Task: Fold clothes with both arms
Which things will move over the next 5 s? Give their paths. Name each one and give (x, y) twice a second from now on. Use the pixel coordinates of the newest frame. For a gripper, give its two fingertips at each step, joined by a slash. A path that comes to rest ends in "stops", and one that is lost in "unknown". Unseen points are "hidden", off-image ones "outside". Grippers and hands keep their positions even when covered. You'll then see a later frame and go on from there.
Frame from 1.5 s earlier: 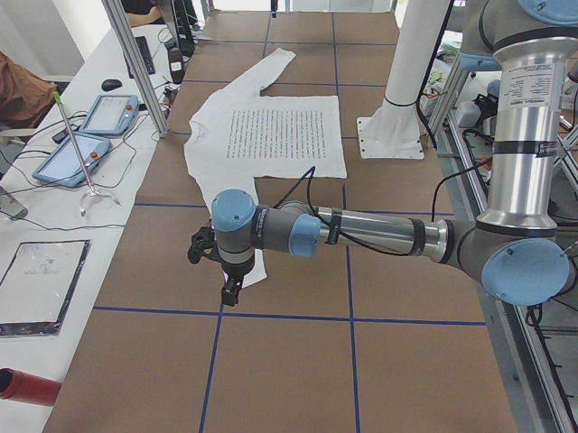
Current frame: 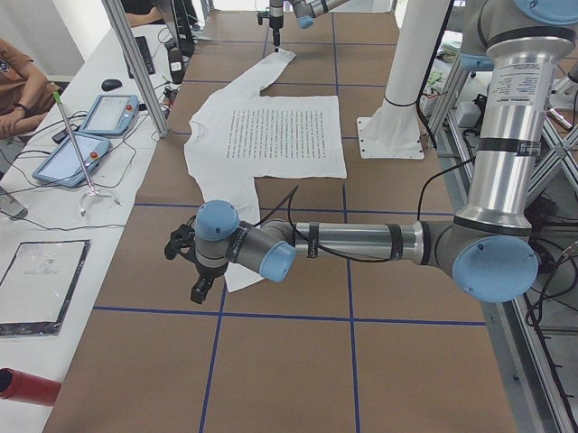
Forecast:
robot's left gripper: (202, 297)/(218, 269) (202, 295)/(218, 267) (202, 293)/(218, 266) (200, 290)/(217, 262) (200, 287)/(217, 260) (199, 285)/(217, 258) (199, 284)/(217, 258) (199, 284)/(217, 258) (199, 283)/(217, 256) (199, 276)/(217, 250) (199, 276)/(218, 250)
robot's right gripper: (278, 52)/(277, 45) (281, 55)/(280, 48) (283, 54)/(282, 47) (283, 54)/(283, 47) (283, 54)/(283, 48) (283, 54)/(283, 50) (282, 51)/(282, 51) (278, 47)/(278, 47) (268, 47)/(268, 47) (252, 47)/(252, 47) (242, 54)/(242, 54)

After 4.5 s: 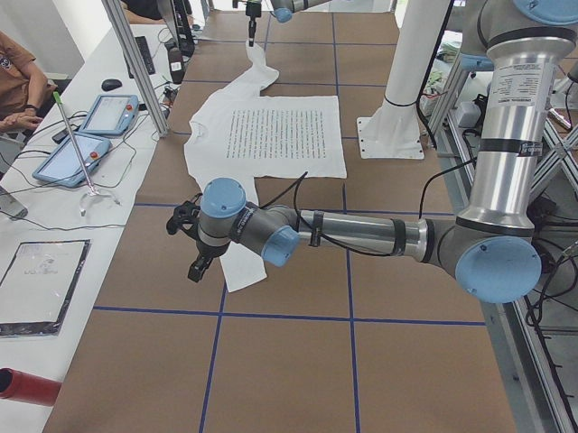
robot's left gripper: (199, 276)/(217, 250) (199, 276)/(218, 250) (201, 277)/(219, 251) (202, 279)/(221, 253) (203, 280)/(221, 254) (206, 283)/(224, 256) (207, 283)/(224, 256) (207, 283)/(225, 257) (206, 282)/(224, 256) (207, 278)/(222, 251) (230, 262)/(235, 235)
robot's right gripper: (252, 47)/(252, 47) (242, 53)/(242, 53) (242, 66)/(242, 66) (250, 86)/(250, 86) (257, 101)/(257, 101) (257, 113)/(257, 113) (258, 131)/(258, 131) (251, 145)/(251, 144) (253, 154)/(250, 149) (255, 149)/(252, 140) (251, 116)/(250, 104)

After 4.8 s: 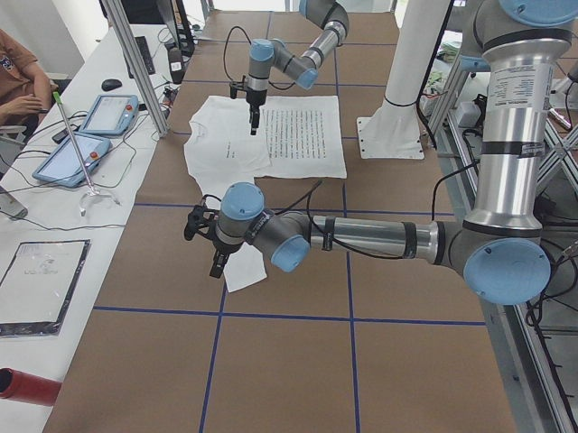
robot's left gripper: (216, 271)/(226, 243) (239, 264)/(241, 238) (238, 281)/(239, 256) (238, 288)/(239, 264) (240, 290)/(242, 268) (244, 292)/(245, 271) (244, 293)/(245, 276) (245, 293)/(245, 278) (244, 291)/(245, 281) (244, 283)/(244, 283) (244, 266)/(244, 266)
robot's right gripper: (253, 134)/(252, 123) (251, 94)/(249, 83) (254, 64)/(251, 54) (256, 58)/(254, 49) stops

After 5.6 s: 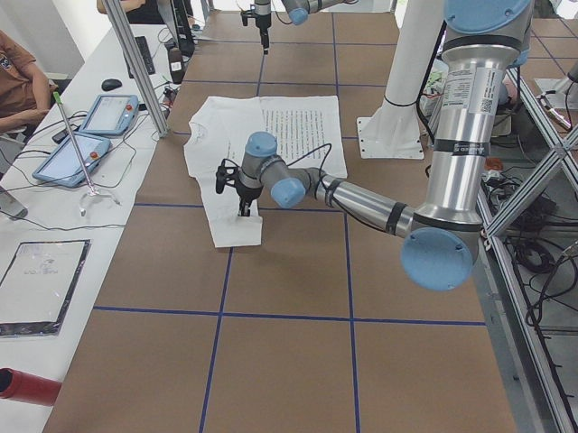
white long-sleeved printed shirt: (256, 151) (258, 144) (261, 137) stops
robot's left gripper: (241, 213)/(241, 213) (237, 148)/(237, 147) (248, 84)/(248, 83) (261, 57)/(261, 57) (255, 72)/(255, 72) (261, 79)/(260, 79) (273, 86)/(273, 86) (277, 94)/(277, 94) (282, 96)/(282, 95) (292, 98)/(290, 85) (290, 111)/(287, 92)
robot's right gripper: (267, 54)/(265, 45) (279, 47)/(276, 37) (286, 41)/(283, 33) (287, 41)/(284, 32) (287, 40)/(284, 32) (286, 40)/(284, 32) stops

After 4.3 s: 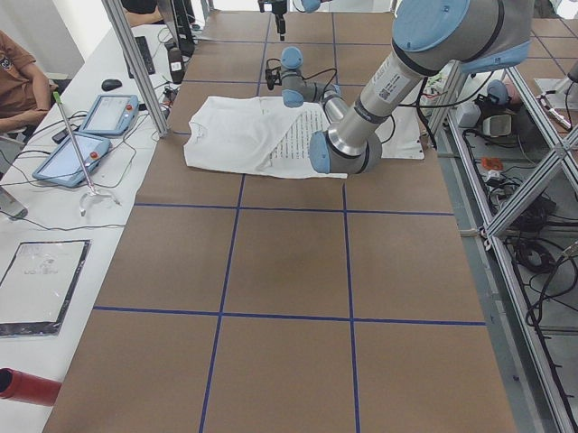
robot's left gripper: (290, 95)/(289, 89) (291, 106)/(288, 87) (292, 123)/(289, 103) (299, 132)/(297, 112) (303, 159)/(302, 140) (307, 170)/(305, 151) stops
robot's right gripper: (284, 41)/(281, 33) (283, 41)/(280, 34) (285, 51)/(283, 44) (297, 68)/(295, 61) (313, 85)/(312, 76) (331, 95)/(329, 86) (332, 98)/(330, 88) (332, 100)/(331, 91) stops

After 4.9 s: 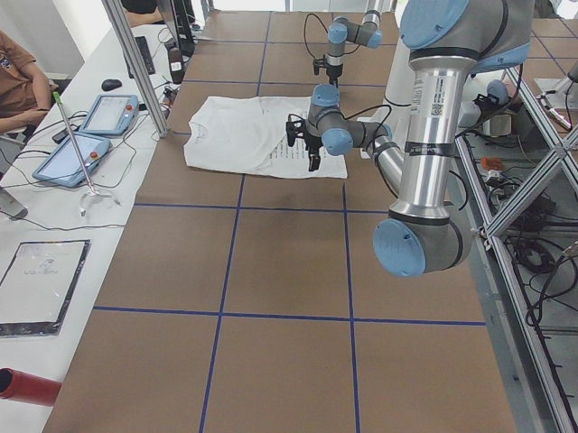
robot's left gripper: (311, 170)/(308, 151) (311, 170)/(308, 151) (311, 170)/(308, 151) (311, 170)/(309, 151) (312, 170)/(310, 151) (332, 171)/(327, 153) (350, 178)/(344, 161) (349, 183)/(343, 167) (346, 181)/(342, 168) (345, 181)/(341, 169) (344, 179)/(342, 173)

